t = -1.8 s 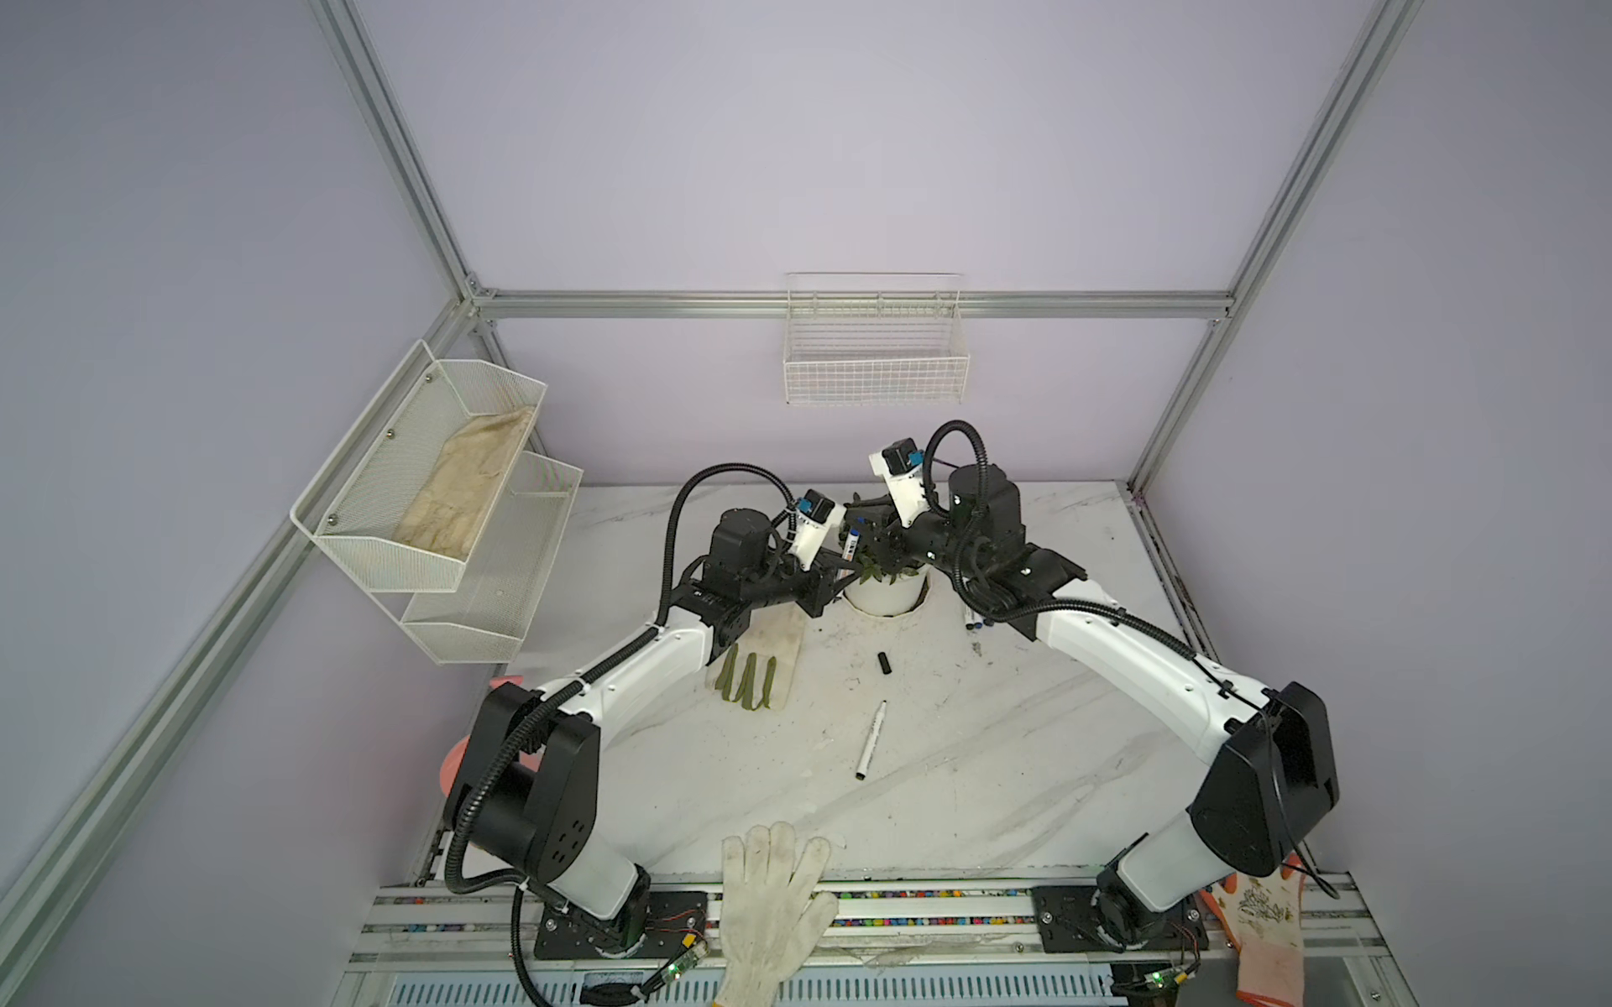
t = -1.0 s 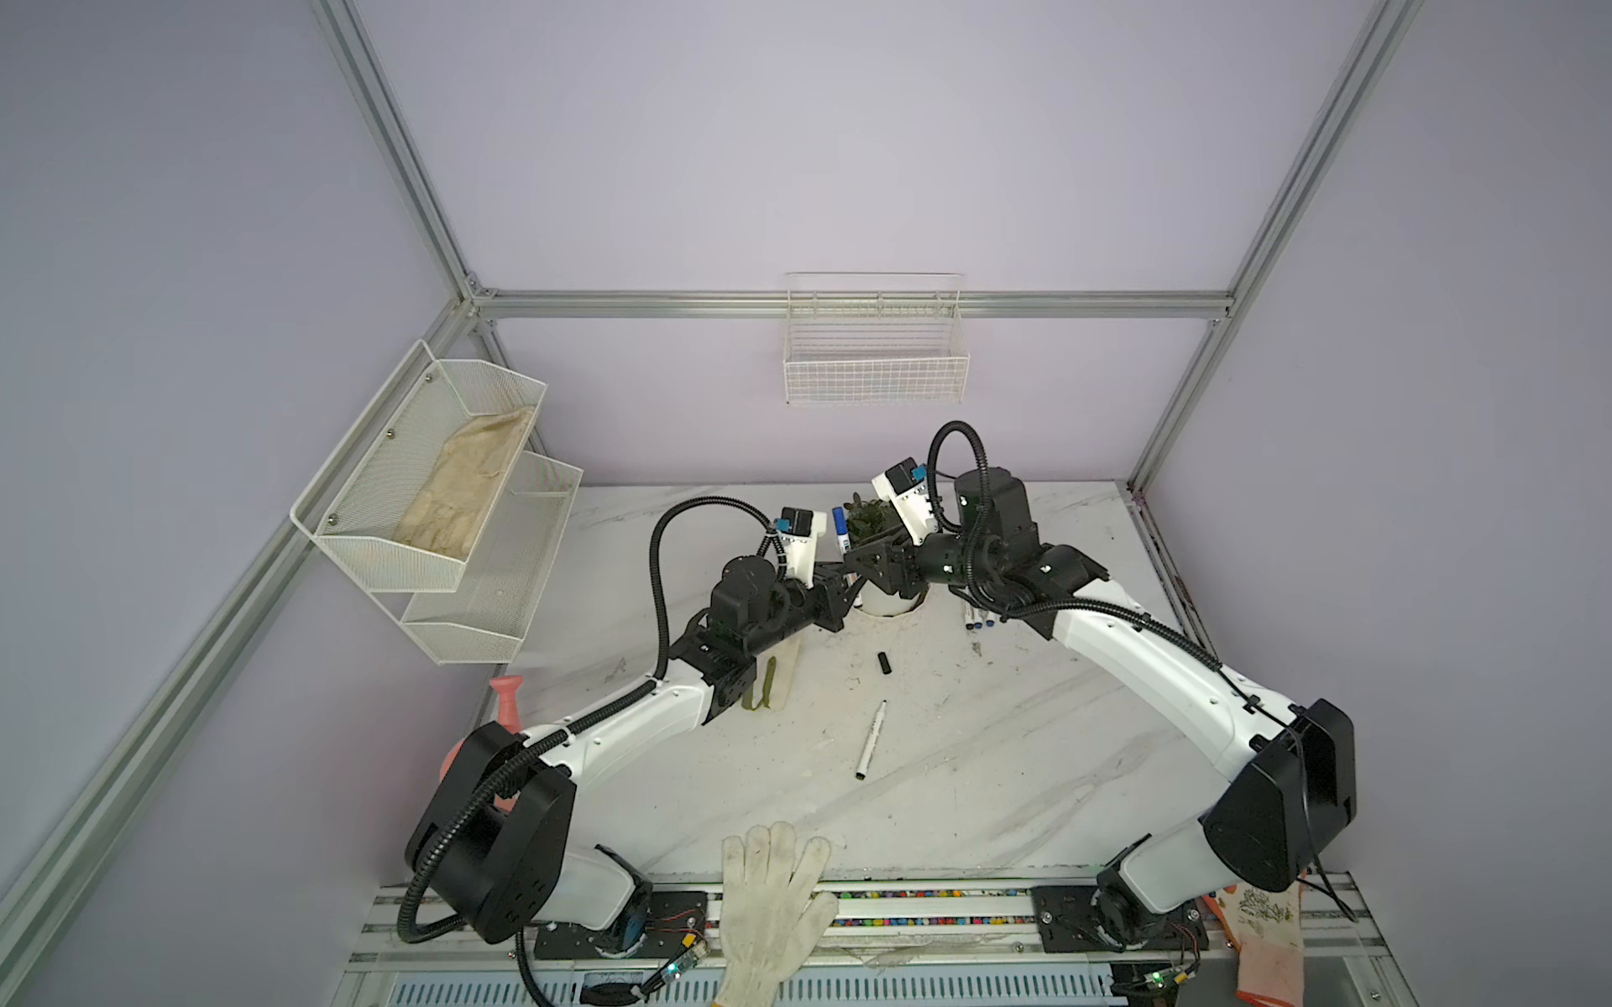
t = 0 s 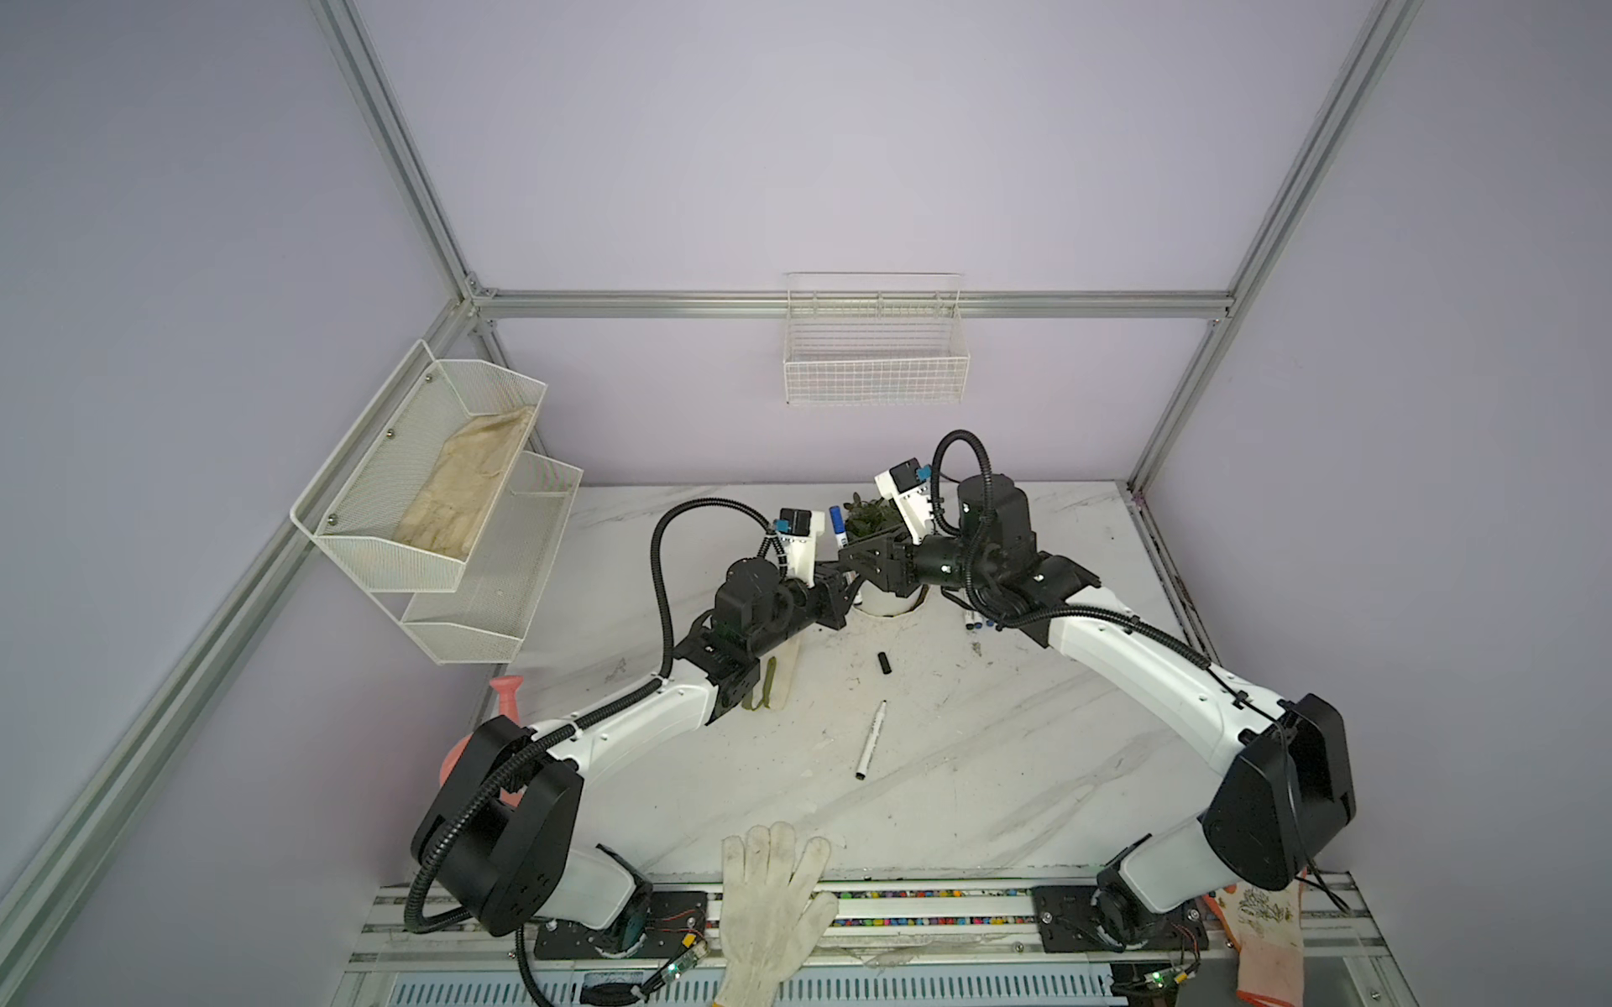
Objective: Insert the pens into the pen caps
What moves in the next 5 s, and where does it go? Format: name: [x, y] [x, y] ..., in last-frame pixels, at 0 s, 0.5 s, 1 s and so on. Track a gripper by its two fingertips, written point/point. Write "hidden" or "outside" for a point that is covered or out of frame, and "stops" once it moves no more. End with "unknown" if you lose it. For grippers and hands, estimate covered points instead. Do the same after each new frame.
white marker pen for blue cap: [846, 561] [848, 565] [854, 563] [946, 560] [1016, 584] [1006, 595] hidden hidden [1000, 597] stops
blue pen cap: [836, 519] [842, 525] [851, 521] [954, 516] [1038, 534] hidden hidden hidden [1003, 569] stops
white marker pen with black tip: [871, 740] [871, 740] [871, 740] [871, 740] [871, 740] [885, 745] [900, 749] [907, 751] [907, 752] [933, 775] [1040, 874]
robot's left gripper: [864, 566]/[869, 567] [868, 570]/[873, 572] [868, 572]/[877, 575] [845, 582]/[880, 595] [829, 677]/[871, 702] [836, 707]/[874, 746] [835, 698]/[874, 739] [796, 666]/[847, 687] [775, 653]/[829, 664] [778, 657]/[832, 667] [809, 660]/[862, 675]
robot's right gripper: [838, 556]/[848, 550] [839, 555]/[850, 549] [841, 554]/[847, 551] [986, 510]/[993, 511] [1015, 576]/[1022, 579] [1006, 582]/[1013, 585] [1003, 576]/[1021, 585] [902, 691]/[927, 686] [886, 741]/[910, 734] [895, 717]/[901, 715] [904, 669]/[906, 669]

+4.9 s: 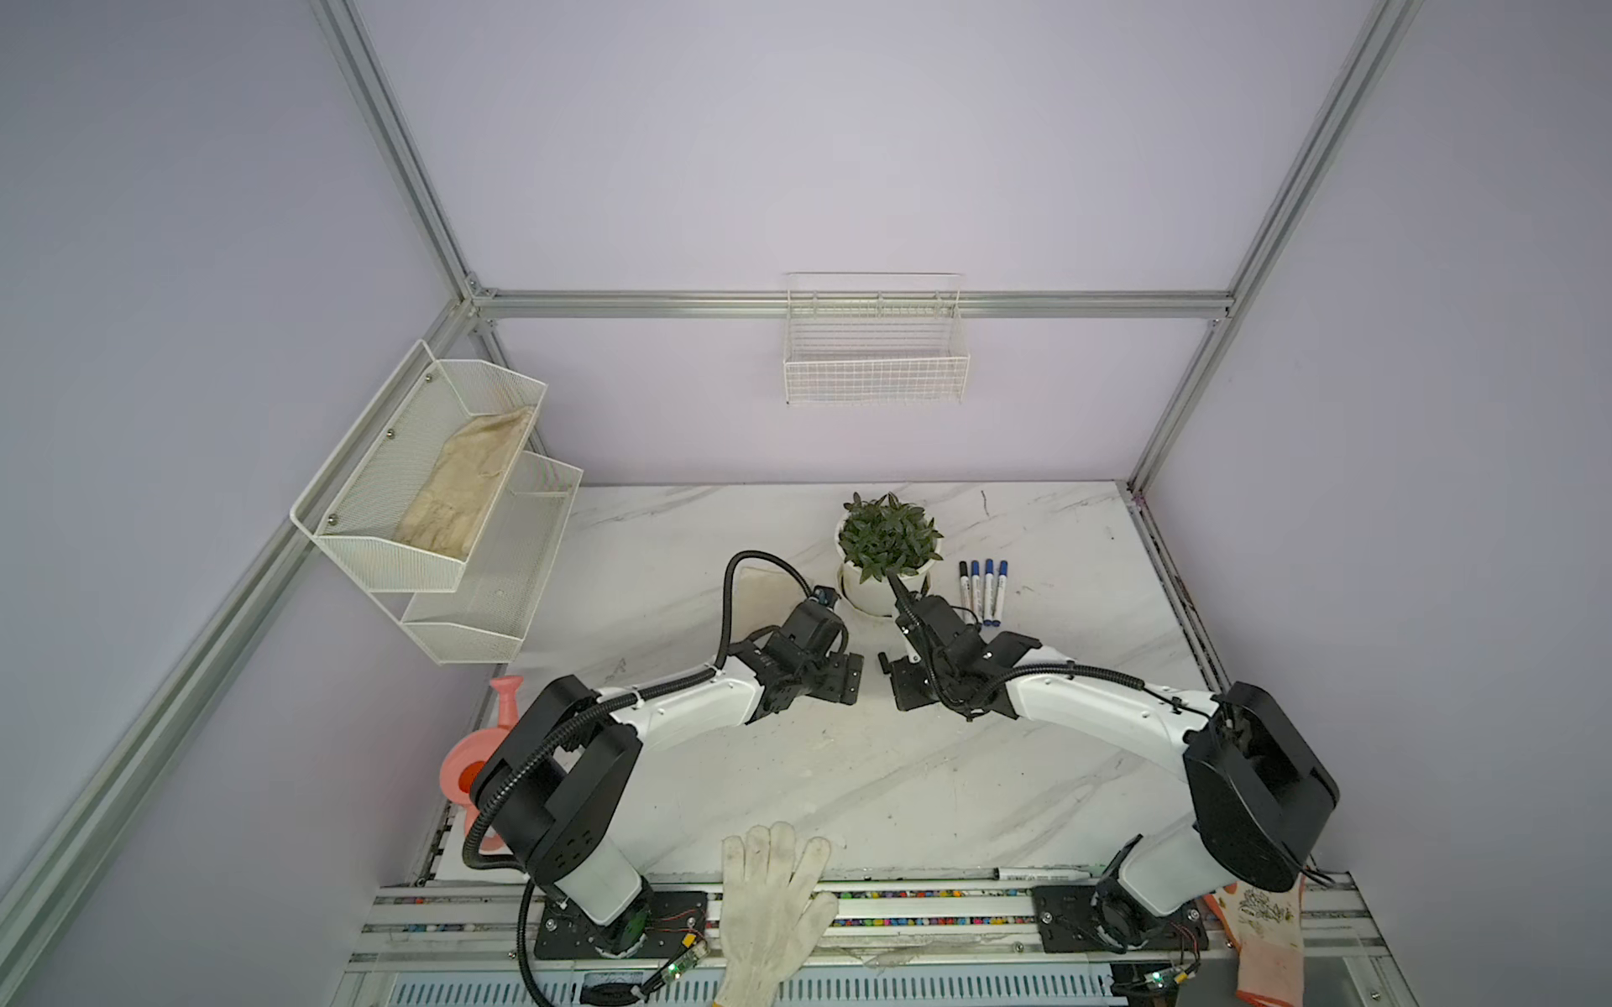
robot's left gripper: [804, 659]/[857, 673] [822, 658]/[873, 677] [818, 654]/[870, 674] [816, 650]/[870, 670] [817, 646]/[871, 665] [810, 626]/[866, 644] [782, 593]/[843, 610] [775, 598]/[836, 617] [816, 625]/[867, 659] [869, 693]/[907, 742] [903, 668]/[941, 717]
robot's right gripper: [903, 679]/[904, 678] [922, 695]/[935, 693] [915, 866]/[948, 851] [979, 890]/[1020, 896] [982, 874]/[1019, 891] [981, 883]/[1021, 905] [981, 887]/[1018, 907] [907, 753]/[946, 772] [941, 695]/[977, 715] [975, 610]/[1011, 629] [975, 589]/[1011, 605]

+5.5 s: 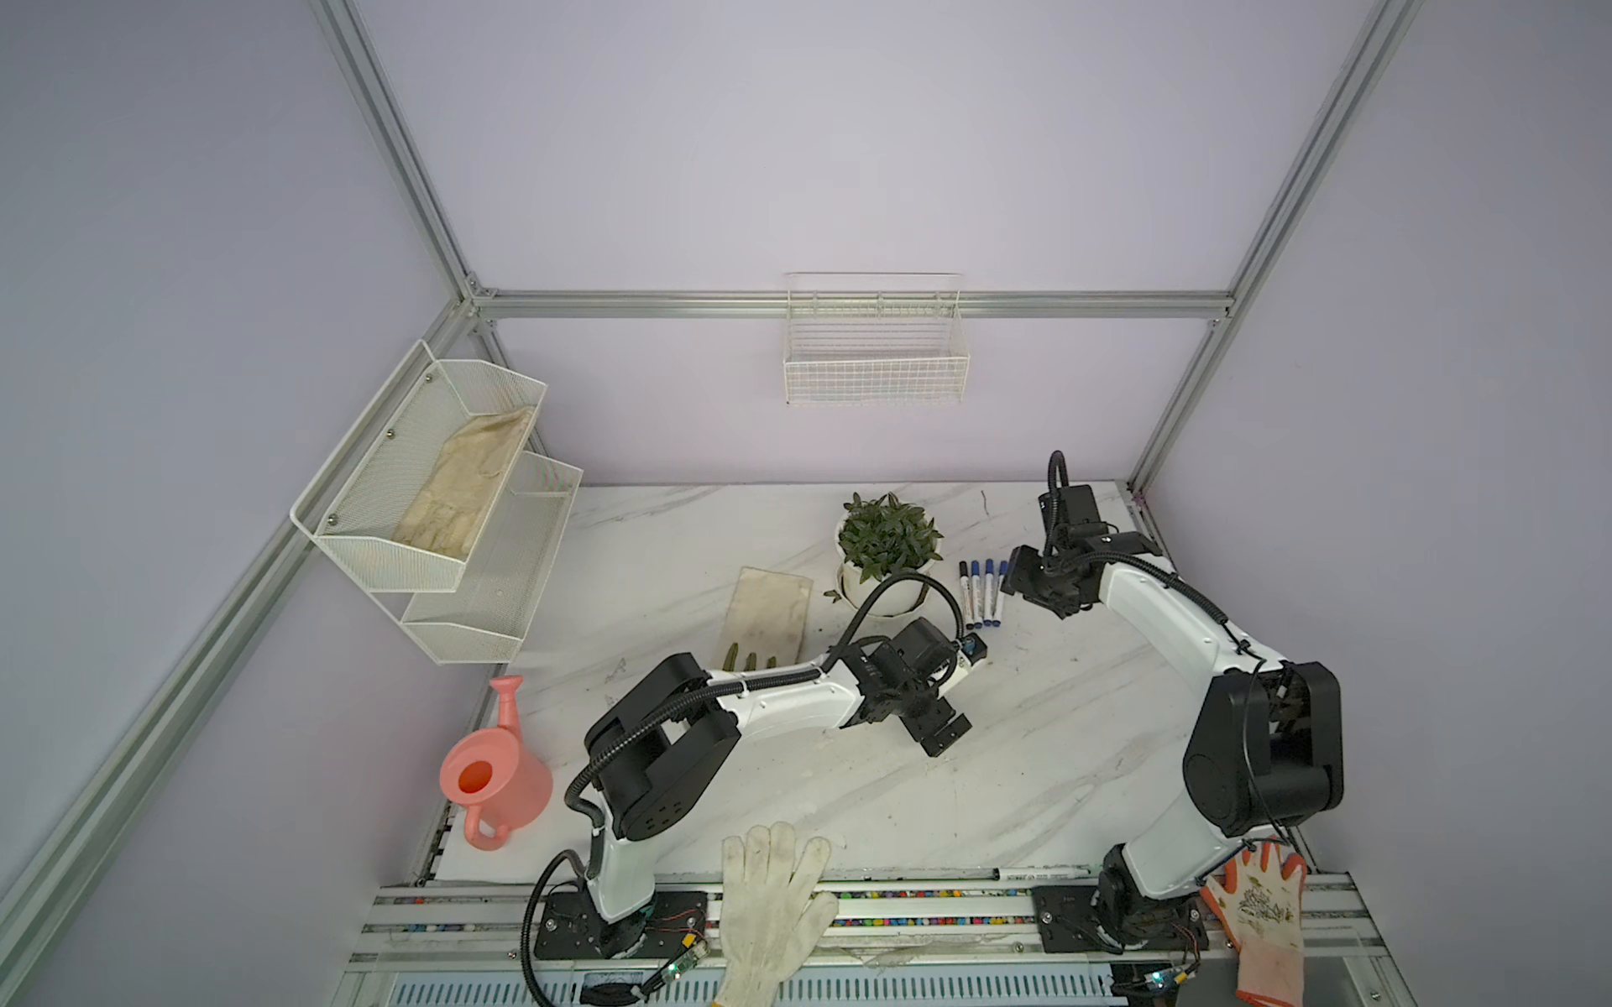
robot's left gripper: [925, 679]/[962, 732] [952, 716]/[983, 777] [949, 717]/[980, 782] [986, 768]/[1014, 842] [1010, 808]/[1030, 884] [1001, 811]/[1014, 879] [990, 831]/[996, 879] [955, 817]/[955, 880] [988, 842]/[981, 919] [1002, 855]/[1002, 897] [1007, 846]/[1008, 865]
robot's right gripper: [1003, 580]/[1037, 594] [1017, 576]/[1053, 589] [1045, 570]/[1082, 584] [1000, 584]/[1030, 599] [966, 565]/[998, 579] [963, 553]/[997, 566] [967, 549]/[1000, 562] [969, 551]/[1003, 563] [964, 556]/[999, 566] [949, 565]/[985, 571] [958, 557]/[996, 563]

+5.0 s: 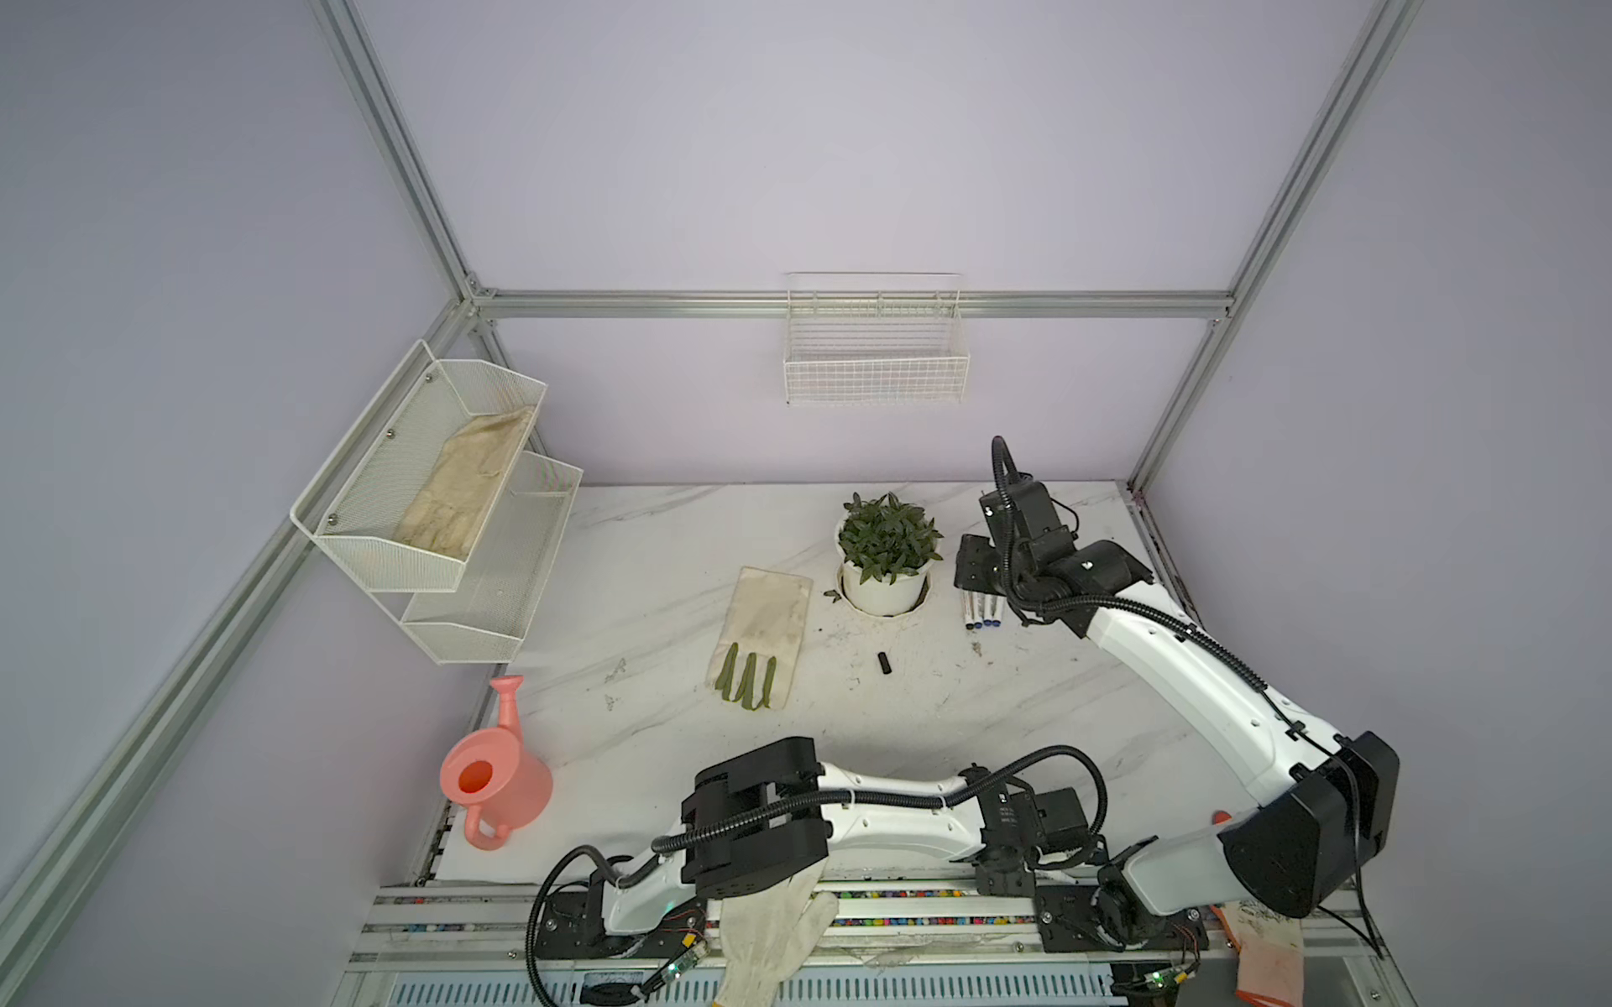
white marker pen with black tip: [1030, 871] hidden hidden hidden [851, 644] [849, 642] [848, 638] [847, 631] [860, 637] [853, 637] [832, 642]
robot's left gripper: [1007, 849]/[1009, 865] [970, 799]/[973, 805] [889, 704]/[895, 707] [851, 677]/[857, 679] [846, 666]/[851, 668] [862, 662]/[867, 664] [861, 657]/[866, 659] [868, 657]/[872, 659] [871, 663]/[887, 670] [875, 667]/[881, 670] [832, 683]/[838, 685]
robot's right gripper: [958, 557]/[997, 563] [951, 554]/[993, 557] [925, 604]/[968, 585] [904, 617]/[939, 610] [875, 625]/[906, 620] [837, 632]/[862, 630] [835, 625]/[858, 622] [843, 616]/[848, 616] [851, 611]/[856, 611] [848, 602]/[856, 603] [872, 615]/[894, 617]

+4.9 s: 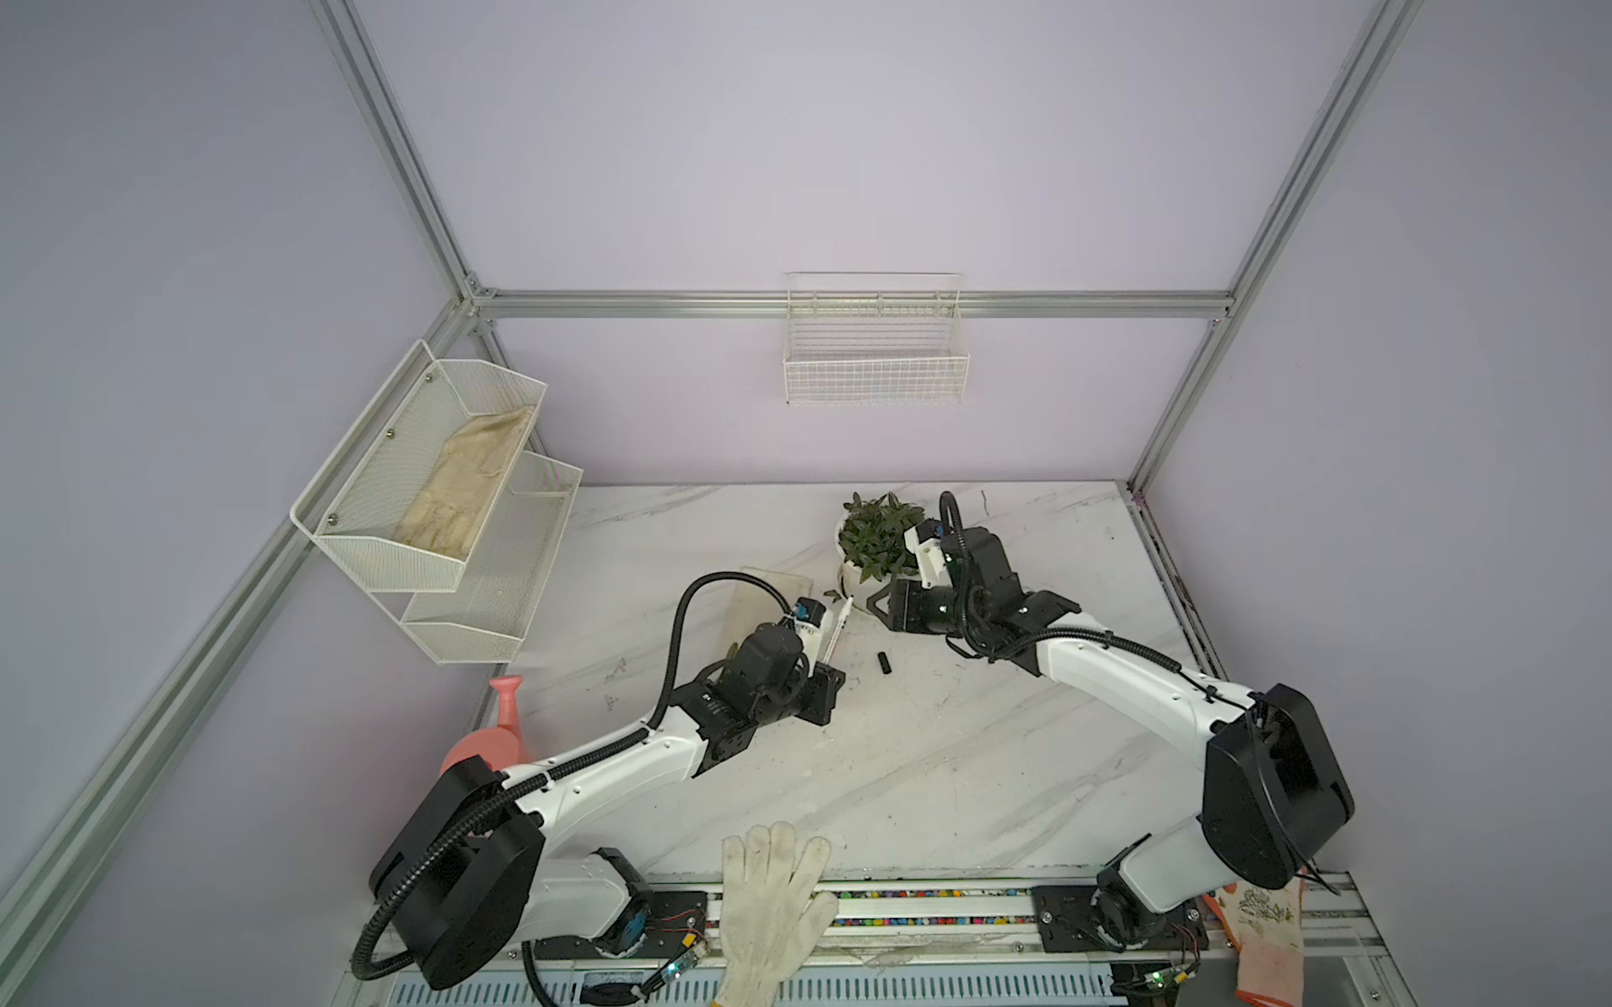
robot's right gripper: [867, 603]/[888, 605] [853, 616]/[872, 617] [829, 624]/[832, 624] [836, 635]/[840, 635] [837, 633]/[843, 632] [866, 626]/[891, 626] [874, 639]/[898, 636] [877, 631]/[902, 627] [870, 663]/[894, 658] [877, 656]/[882, 654] [879, 606]/[885, 605]

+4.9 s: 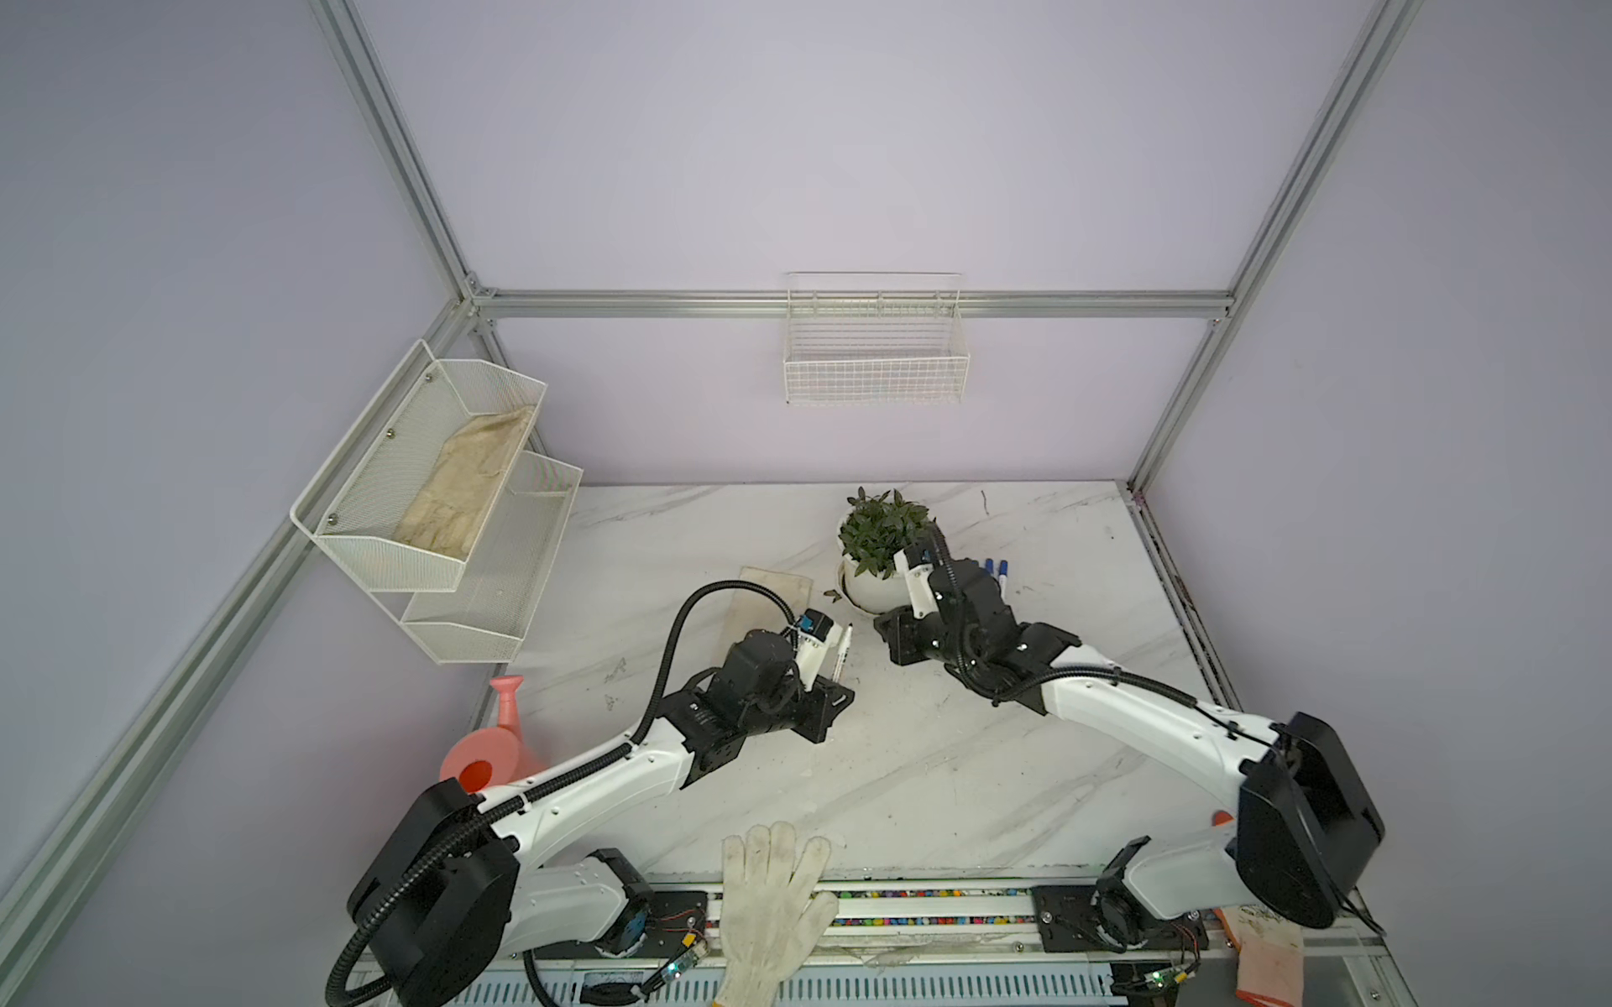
white marker pen with black tip: [839, 667] [850, 670] [854, 670] [858, 667] [862, 659] [866, 655] [868, 658] [877, 660] stops
robot's left gripper: [846, 694]/[851, 697] [856, 697]/[862, 701] [860, 696]/[865, 700] [865, 692]/[871, 695] [874, 673]/[880, 676] [878, 667]/[884, 671] [877, 673]/[883, 677] [885, 665]/[890, 670] [906, 678]/[911, 683] [899, 674]/[905, 679] [895, 668]/[901, 673]
robot's right gripper: [879, 623]/[885, 621] [861, 597]/[866, 596] [855, 612]/[858, 611] [858, 609]/[861, 609] [867, 594]/[870, 593] [877, 601]/[880, 600] [880, 611]/[883, 610] [881, 608]/[888, 605] [880, 593]/[893, 588] [882, 616]/[887, 615] [878, 614]/[883, 613]

